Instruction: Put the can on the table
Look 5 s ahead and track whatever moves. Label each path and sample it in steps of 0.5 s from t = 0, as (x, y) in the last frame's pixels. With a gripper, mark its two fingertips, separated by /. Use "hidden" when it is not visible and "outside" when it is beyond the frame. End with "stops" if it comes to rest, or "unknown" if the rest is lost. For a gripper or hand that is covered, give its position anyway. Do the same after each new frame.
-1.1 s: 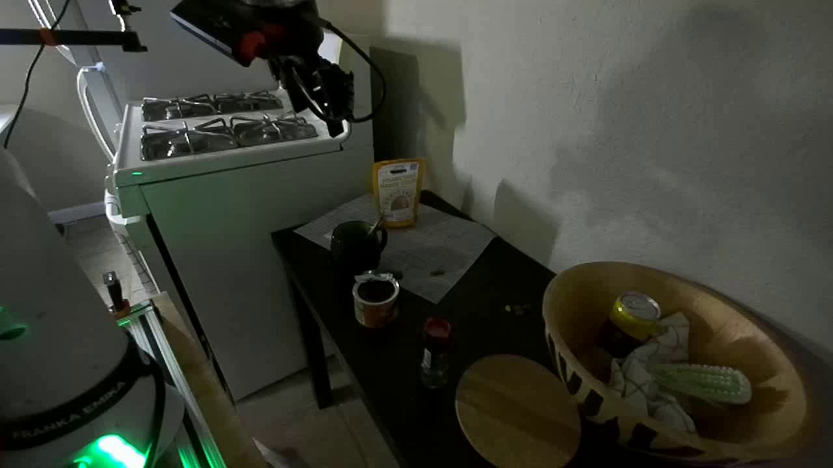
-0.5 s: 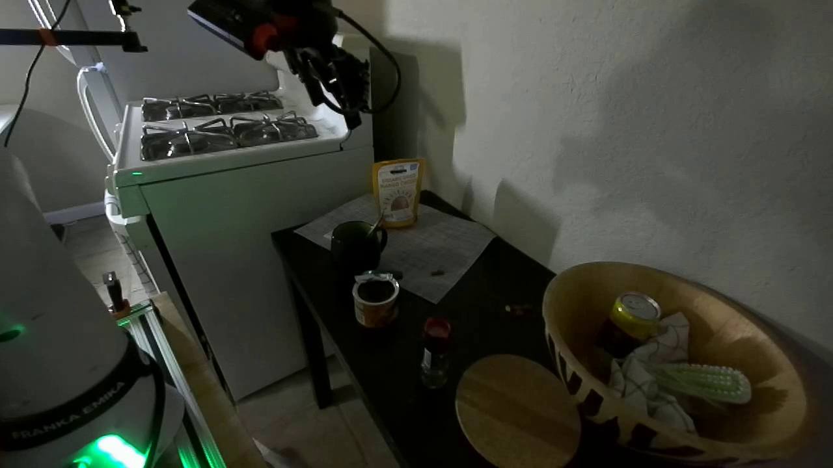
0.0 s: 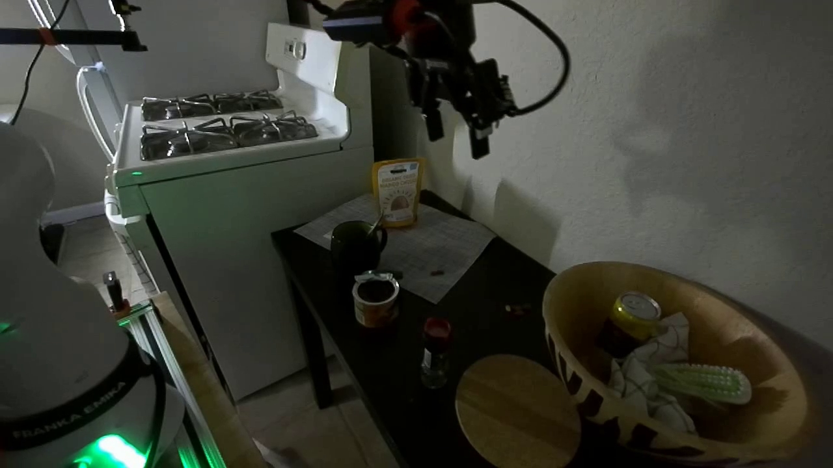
yellow and dark blue can: (626, 333) (626, 333) (626, 333) (626, 333) (626, 333) (626, 333) (626, 333) (620, 302) (609, 252) (598, 201) (476, 190)
gripper: (482, 157)/(440, 142) (591, 224)/(539, 186) (674, 263)/(605, 220) (707, 279)/(633, 242) (671, 308)/(606, 270) (663, 334)/(605, 294) (670, 331)/(613, 292) (655, 330)/(619, 304) (685, 286)/(640, 264) (644, 181)/(594, 169) (498, 171)/(464, 164)

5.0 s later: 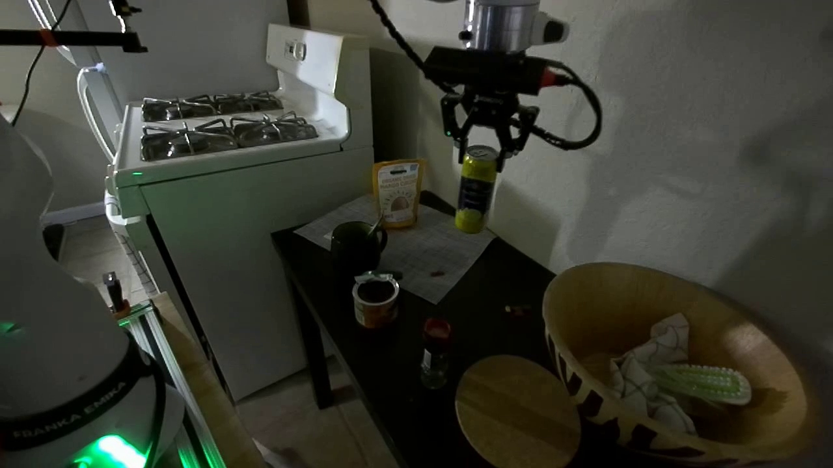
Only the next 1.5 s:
yellow and dark blue can: (476, 190) (464, 232) (475, 264) (484, 271)
gripper: (498, 171)/(464, 164) (479, 215)/(451, 209) (493, 250)/(465, 240) (503, 259)/(476, 248)

